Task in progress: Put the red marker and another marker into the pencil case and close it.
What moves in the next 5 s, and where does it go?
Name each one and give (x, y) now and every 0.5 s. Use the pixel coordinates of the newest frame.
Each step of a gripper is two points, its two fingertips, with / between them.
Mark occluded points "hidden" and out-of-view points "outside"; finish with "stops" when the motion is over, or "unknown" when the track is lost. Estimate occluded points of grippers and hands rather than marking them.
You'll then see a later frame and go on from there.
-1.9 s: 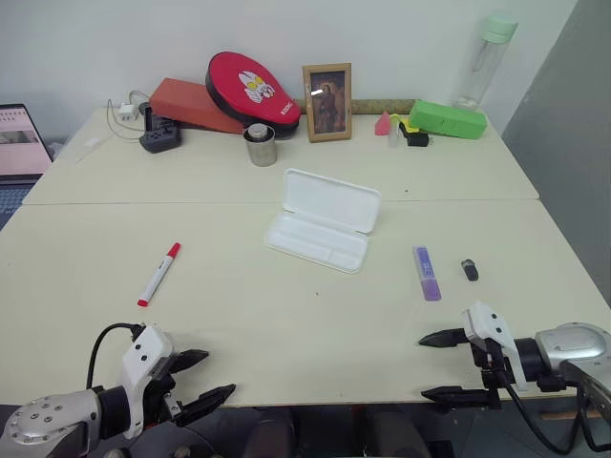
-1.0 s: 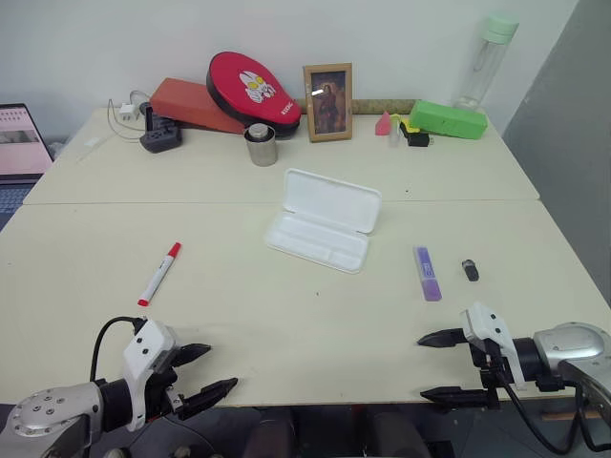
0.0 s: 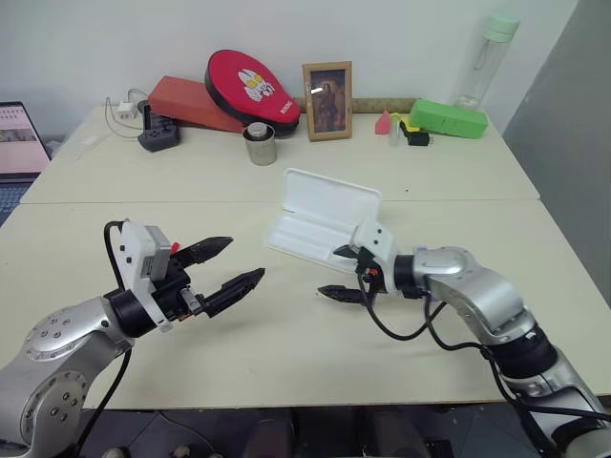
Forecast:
white plastic pencil case: (324, 220) (324, 220) (318, 224) (301, 247) (298, 255) stops
white marker with red cap: (159, 275) hidden hidden hidden hidden (159, 275) (159, 275) (159, 275) (154, 276) (153, 276) (208, 270)
left gripper: (233, 239)/(265, 269) (240, 235)/(273, 264) (245, 240)/(278, 270) (247, 252)/(277, 285) (247, 256)/(277, 289) (235, 263)/(266, 293) (179, 266)/(216, 282) (132, 269)/(172, 272) (146, 281)/(164, 282) (153, 281)/(158, 282) (204, 271)/(209, 277)
right gripper: (332, 252)/(318, 289) (336, 258)/(330, 275) (340, 267)/(337, 274) (335, 287)/(334, 293) (333, 293)/(333, 299) (321, 268)/(322, 297) (315, 245)/(315, 287) (313, 225)/(309, 277) (317, 224)/(311, 274) (318, 222)/(312, 273) (347, 225)/(337, 274)

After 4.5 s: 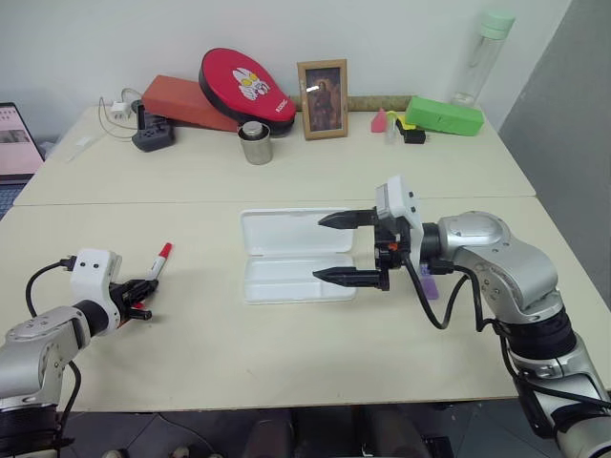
white marker with red cap: (153, 276) (208, 270) (263, 264) (307, 260) (303, 268) stops
purple highlighter marker: (427, 273) (427, 273) (427, 273) (427, 273) (427, 273) (427, 273) (427, 273) (426, 266) (403, 252) (303, 272) (281, 281)
left gripper: (153, 281)/(158, 282) (204, 271)/(209, 277) (256, 262)/(259, 272) (296, 256)/(299, 268) (303, 248)/(306, 278) (351, 214)/(365, 257) (366, 209)/(384, 254) (367, 208)/(385, 255) (325, 229)/(342, 274) (220, 257)/(247, 295) (199, 262)/(231, 298)
right gripper: (318, 222)/(312, 273) (347, 225)/(337, 274) (376, 228)/(362, 275) (400, 230)/(382, 276) (410, 222)/(387, 260) (439, 242)/(412, 266) (439, 263)/(415, 275) (436, 268)/(419, 275) (412, 253)/(402, 266) (313, 266)/(309, 285) (289, 274)/(287, 293)

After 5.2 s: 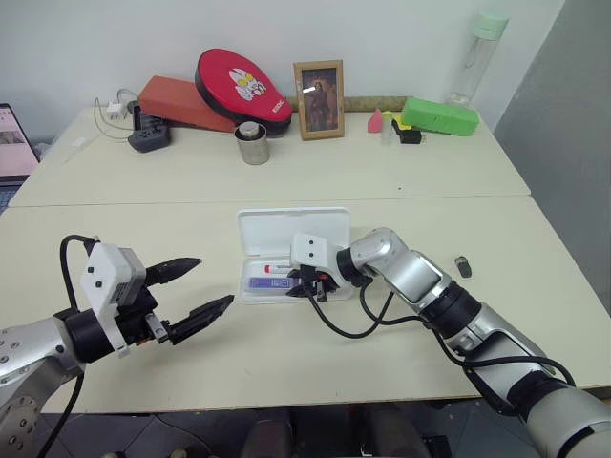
small black USB drive: (469, 269) hidden hidden hidden (465, 268) (420, 270) (363, 273) (336, 282) stops
left gripper: (202, 260)/(235, 296) (248, 242)/(275, 280) (293, 224)/(316, 264) (346, 218)/(364, 261) (387, 220)/(401, 268) (346, 229)/(361, 275) (296, 241)/(311, 283) (273, 245)/(291, 286) (272, 240)/(291, 281) (243, 221)/(268, 257) (201, 198)/(235, 228)
right gripper: (287, 275)/(285, 294) (331, 252)/(320, 280) (374, 230)/(355, 265) (434, 244)/(413, 263) (467, 265)/(452, 274) (421, 267)/(411, 275) (362, 269)/(358, 278) (336, 273)/(334, 288) (331, 261)/(329, 291) (328, 213)/(321, 248) (327, 170)/(316, 192)

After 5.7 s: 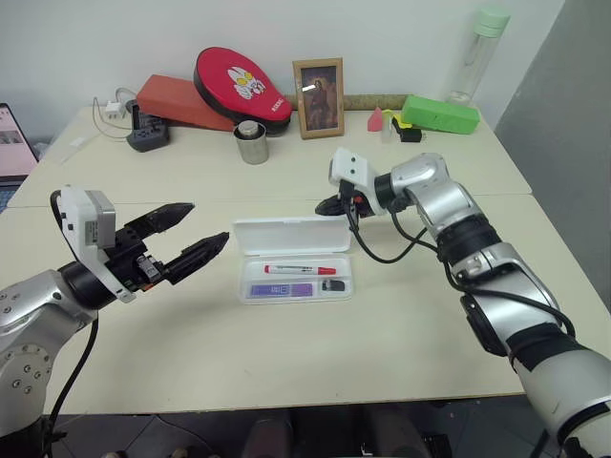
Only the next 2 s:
white plastic pencil case: (294, 260) (296, 276) stops
left gripper: (195, 205)/(230, 234) (210, 227)/(238, 264) (218, 229)/(247, 263) (182, 217)/(218, 237) (167, 220)/(204, 235)
right gripper: (318, 206)/(315, 212) (318, 254)/(316, 259) (323, 261)/(320, 265) (369, 215)/(362, 223) (410, 207)/(386, 227)

